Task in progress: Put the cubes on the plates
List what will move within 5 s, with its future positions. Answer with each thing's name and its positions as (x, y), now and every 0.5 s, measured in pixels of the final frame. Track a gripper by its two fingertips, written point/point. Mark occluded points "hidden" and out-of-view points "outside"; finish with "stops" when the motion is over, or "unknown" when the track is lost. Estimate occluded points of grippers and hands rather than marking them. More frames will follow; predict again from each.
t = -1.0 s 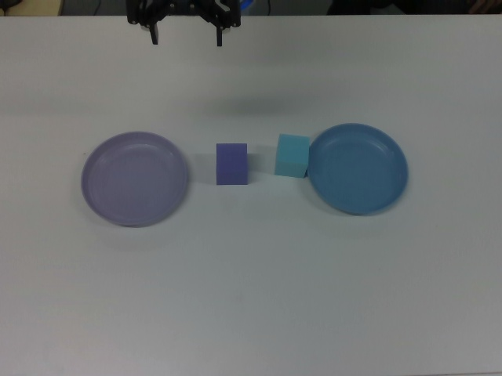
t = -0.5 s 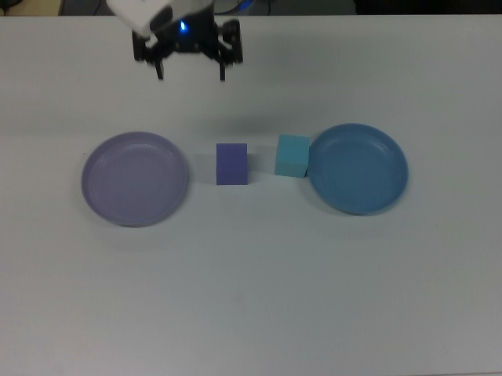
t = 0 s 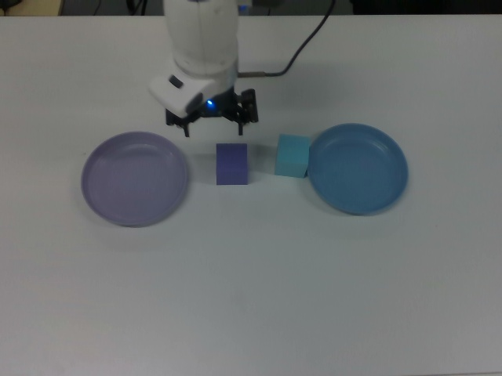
purple cube: (232, 164) (232, 164) (228, 164) (183, 163) (135, 173) (129, 185) stops
light blue cube: (293, 156) (293, 156) (293, 156) (293, 156) (293, 156) (293, 156) (293, 156) (293, 156) (295, 158) (297, 159) (336, 155)
gripper: (191, 134)/(239, 132) (211, 158)/(255, 155) (216, 165)/(245, 164) (162, 158)/(194, 160) (117, 159)/(157, 164) (165, 153)/(213, 153) (259, 149)/(304, 144) (275, 147)/(318, 140) (283, 150)/(309, 146) (281, 147)/(307, 143) (323, 142)/(348, 138)

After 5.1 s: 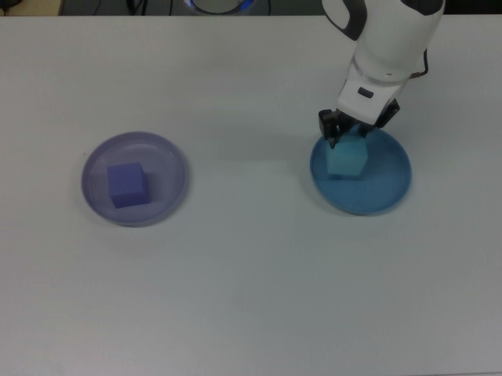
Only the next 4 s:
light blue cube: (347, 154) (336, 163) (337, 162) (345, 165) stops
gripper: (333, 143)/(357, 138) (332, 145)/(371, 137) (290, 108)/(339, 106) (187, 79)/(242, 88) (179, 52)/(235, 61) (177, 52)/(232, 61) (158, 50)/(214, 58) (160, 50)/(216, 58) (162, 51)/(218, 58)

